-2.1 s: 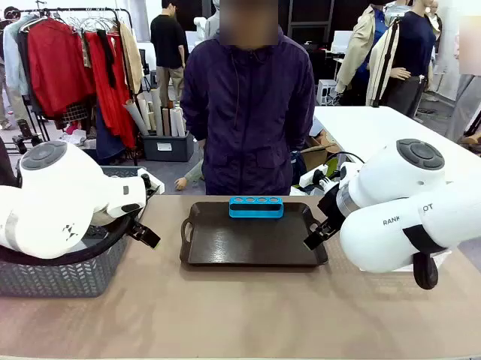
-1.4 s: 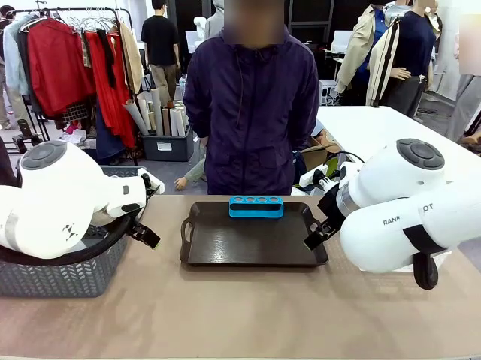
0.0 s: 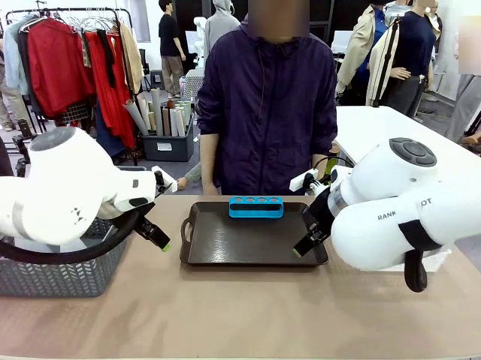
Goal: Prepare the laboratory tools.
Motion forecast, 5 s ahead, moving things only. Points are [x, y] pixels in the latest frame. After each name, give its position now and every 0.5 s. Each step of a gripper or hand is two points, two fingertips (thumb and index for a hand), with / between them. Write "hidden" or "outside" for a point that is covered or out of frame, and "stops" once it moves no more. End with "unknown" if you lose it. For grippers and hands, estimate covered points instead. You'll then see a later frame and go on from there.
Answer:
hand on the left: [218, 198]/[213, 205] [232, 193]/[228, 200] [226, 197]/[221, 204] [222, 200]/[216, 207] stops
hand on the right: [310, 193]/[314, 201] [296, 193]/[301, 200] [301, 195]/[306, 202] [306, 197]/[311, 204] [307, 197]/[311, 205] [307, 197]/[312, 204] [309, 196]/[314, 203] [310, 195]/[317, 200] [312, 193]/[320, 196] [337, 195]/[348, 197] [358, 210]/[372, 214]
robot's left gripper: [166, 248]/[145, 231] [165, 225]/[149, 210] [162, 201]/[150, 186] [163, 197]/[151, 182] [162, 194]/[150, 178] [167, 161]/[154, 146] [163, 139]/[151, 126] [159, 131]/[149, 119] [160, 131]/[149, 119] [160, 131]/[149, 119] [137, 134]/[122, 121]
robot's right gripper: [322, 236]/[298, 253] [317, 225]/[296, 241] [333, 189]/[314, 205] [344, 177]/[325, 192] [343, 175]/[324, 190] [343, 145]/[327, 158] [364, 116]/[347, 126] [370, 117]/[353, 126] stops

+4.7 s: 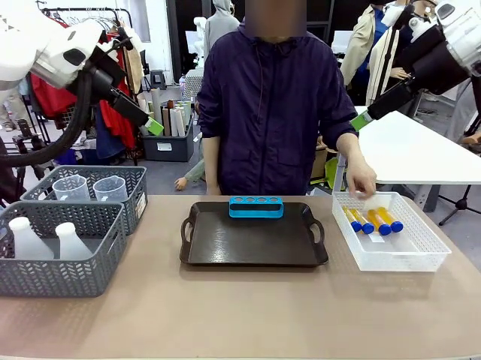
yellow test tube with blue cap: [362, 220] [365, 220] [357, 183] [301, 108] [270, 51] [267, 11] [266, 8] [264, 14] [268, 63] [273, 123] [277, 183]
hand on the right: [352, 196]/[365, 199] [361, 219]/[376, 224] [354, 179]/[368, 178] [295, 97]/[306, 92] [268, 40]/[272, 24] outside outside [268, 2]/[269, 0] [270, 49]/[272, 50] [273, 107]/[275, 111] [275, 166]/[279, 173]
robot's left gripper: [160, 131]/[149, 119] [112, 139]/[95, 126] [83, 149]/[64, 139] [84, 148]/[65, 138] [65, 164]/[46, 150] [59, 184]/[37, 172] [70, 191]/[45, 183] [72, 195]/[46, 189] [75, 201]/[49, 197] [73, 206]/[54, 202] [66, 207]/[60, 206]

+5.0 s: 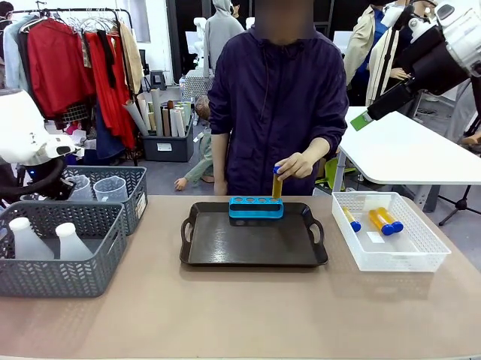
clear plastic measuring beaker: [76, 195] [72, 182] [74, 146] [104, 102] [130, 83] [144, 87] [172, 108] [228, 140] [260, 167] [274, 189] [279, 196]
yellow test tube with blue cap: [277, 183] [276, 194] [275, 199] stops
yellow test tube with blue cap: [351, 218] [351, 218] [351, 218] [351, 218] [351, 218] [352, 218] [355, 212] [353, 172] [331, 114] [295, 62] [274, 33]
hand on the left: [227, 195]/[222, 203] [230, 195]/[226, 203] [231, 196]/[227, 205] [229, 197]/[225, 205] [225, 195]/[221, 204] [222, 195]/[217, 203] [220, 196]/[215, 204] [219, 198]/[214, 206] stops
hand on the right: [275, 166]/[279, 173] [274, 173]/[286, 180] [287, 177]/[298, 181] [306, 181]/[314, 182] [332, 193]/[342, 195] [351, 210]/[365, 213] [354, 217]/[369, 216] [350, 172]/[366, 168] [326, 108]/[342, 99] [291, 51]/[301, 36] [276, 19]/[281, 6]
robot's left gripper: [66, 207]/[60, 206] [60, 198]/[56, 198] [57, 158]/[53, 157] [86, 102]/[82, 101] [118, 83]/[115, 81] [113, 86]/[111, 84] [152, 112]/[150, 110] [208, 145]/[207, 142] [238, 168]/[238, 165] [253, 186]/[254, 183] [254, 189]/[254, 186]

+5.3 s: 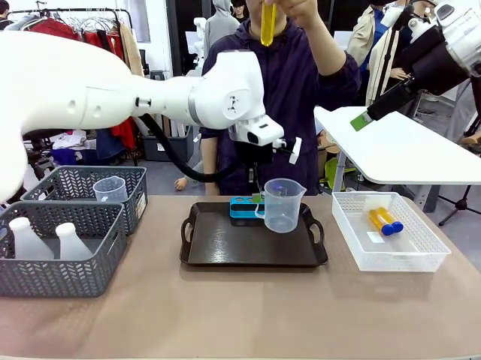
clear plastic measuring beaker: [283, 205] [287, 219] [287, 226] stops
yellow test tube with blue cap: [268, 19] [264, 6] [263, 4] [263, 7] [263, 47] [261, 112] [261, 169] [263, 194] [264, 199] stops
hand on the left: [218, 200]/[213, 207] [219, 200]/[214, 207] [219, 200]/[214, 207] [220, 200]/[215, 207] [221, 199]/[215, 207] [220, 199]/[215, 206] [221, 198]/[215, 206] [223, 195]/[218, 204] [229, 195]/[224, 203] stops
hand on the right: [267, 2]/[275, 0] outside outside outside outside outside [259, 158]/[258, 154] [263, 177]/[263, 174] [275, 163]/[280, 168] [323, 197]/[327, 205] [313, 195]/[318, 203]
robot's left gripper: [259, 202]/[260, 199] [266, 215]/[267, 213] [266, 224]/[266, 221] [264, 228]/[266, 220] [262, 216]/[265, 198] [235, 183]/[235, 164] [193, 169]/[187, 149] [141, 168]/[124, 147] [101, 183]/[78, 166] [104, 182]/[81, 164] [77, 196]/[49, 184]

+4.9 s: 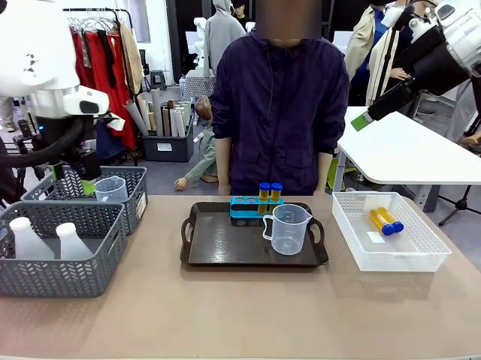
orange test tube with blue cap: [381, 222] [381, 222] [381, 222] [380, 222] [352, 185] [307, 123] [267, 61] [261, 21] [260, 2] stops
hand on the left: [230, 198]/[225, 206] [224, 197]/[219, 205] [222, 196]/[217, 205] stops
hand on the right: [313, 196]/[319, 204] [309, 194]/[316, 198] [344, 190]/[355, 192] [367, 216]/[383, 217] [346, 187]/[362, 186] [299, 117]/[312, 111] [268, 49]/[267, 34] [262, 6]/[258, 2] outside outside outside
robot's left gripper: [86, 193]/[59, 180] [47, 208]/[11, 200] [35, 223]/outside [32, 233]/outside [31, 238]/outside [24, 240]/[8, 239] [18, 239]/[18, 239] [27, 240]/[15, 239] [40, 237]/[10, 236] [44, 234]/[14, 234] [36, 234]/[21, 234]

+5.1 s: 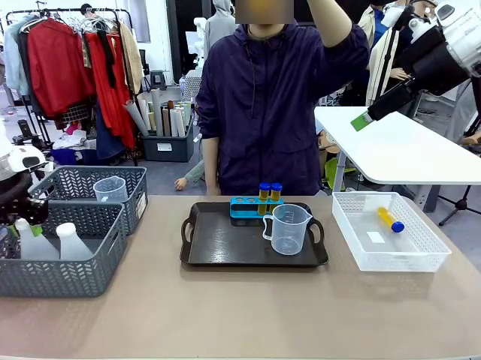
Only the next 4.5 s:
white conical flask: [37, 246] [37, 246] [37, 246] [34, 236] [28, 179] [60, 133] [76, 122] [86, 118] [141, 98] [186, 114]
orange test tube with blue cap: [261, 2] [258, 38] [252, 104] [250, 171] [251, 196] stops
hand on the left: [219, 199]/[214, 206] [219, 198]/[214, 206] [219, 196]/[214, 204] [221, 195]/[215, 203] [223, 193]/[218, 201] [229, 194]/[225, 202] [231, 194]/[226, 202] [231, 195]/[226, 203] [227, 193]/[222, 201] [222, 193]/[218, 201]
hand on the right: outside [256, 29]/[255, 13] [251, 92]/[248, 85] [250, 161]/[246, 158] [251, 187]/[248, 185] [262, 168]/[268, 170] [290, 181]/[299, 181] [348, 177]/[357, 177] [388, 221]/[402, 221] [383, 220]/[398, 221]
robot's left gripper: [36, 234]/[21, 234] [37, 234]/[21, 234] [37, 235]/[21, 234] [35, 230]/[19, 230] [20, 164]/[4, 162] [60, 114]/[47, 110] [76, 106]/[63, 102] [82, 105]/[70, 100] [136, 85]/[127, 80] [182, 101]/[177, 94]

